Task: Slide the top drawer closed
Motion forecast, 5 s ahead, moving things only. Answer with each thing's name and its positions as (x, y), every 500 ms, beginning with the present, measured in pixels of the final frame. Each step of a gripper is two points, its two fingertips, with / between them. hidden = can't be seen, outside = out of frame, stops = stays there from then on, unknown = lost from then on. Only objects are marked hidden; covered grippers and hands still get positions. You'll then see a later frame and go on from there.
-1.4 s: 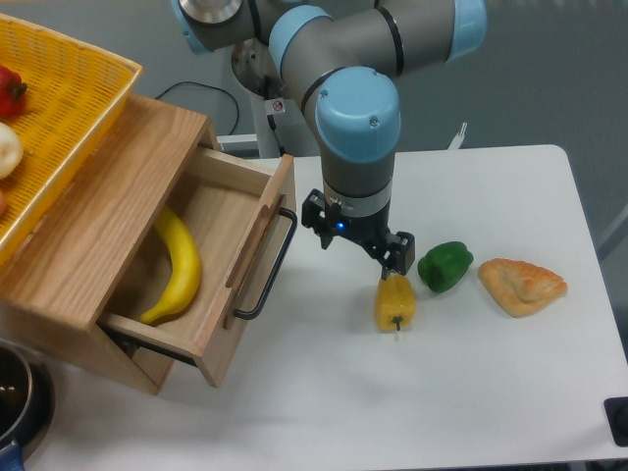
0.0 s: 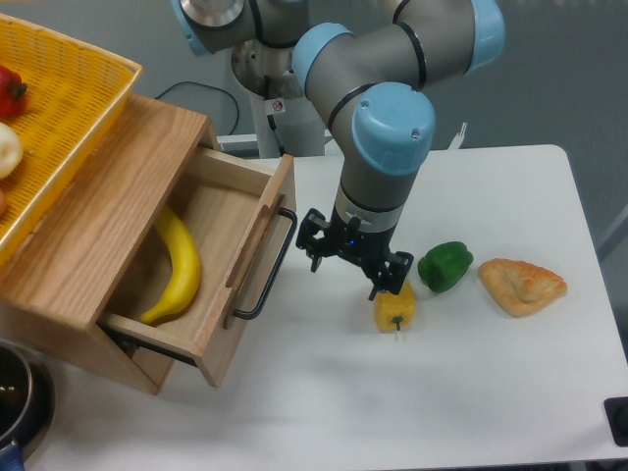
wooden top drawer with black handle: (203, 261) (203, 261) (203, 261) (201, 260) (189, 257) (174, 252) (159, 247) (143, 242) (128, 236) (123, 235) (118, 233)
yellow banana: (177, 267) (177, 267) (176, 267) (175, 266) (163, 262) (148, 258) (139, 255) hidden hidden hidden hidden
gripper: (373, 293)/(315, 266) (326, 281)/(326, 281) (296, 276)/(296, 276) (288, 269)/(288, 269) (268, 264)/(268, 264) (253, 263)/(253, 263) (237, 263)/(237, 263) (217, 262)/(217, 262) (198, 259)/(198, 259) (190, 259)/(190, 259) (187, 259)/(187, 259)

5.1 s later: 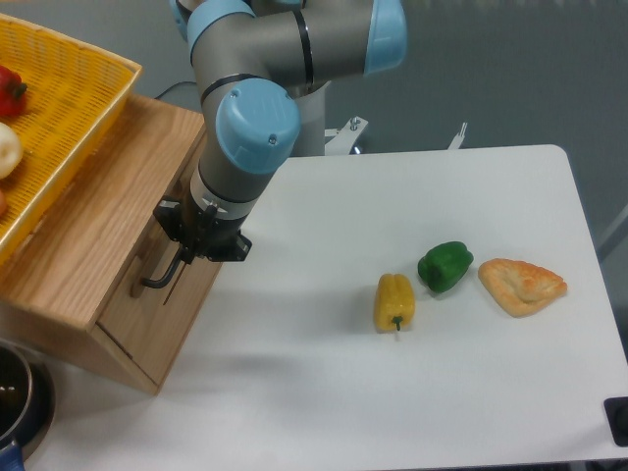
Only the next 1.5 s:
gripper: (187, 259)/(187, 259) (188, 259)/(187, 259) (237, 272)/(224, 266) (376, 288)/(320, 259)

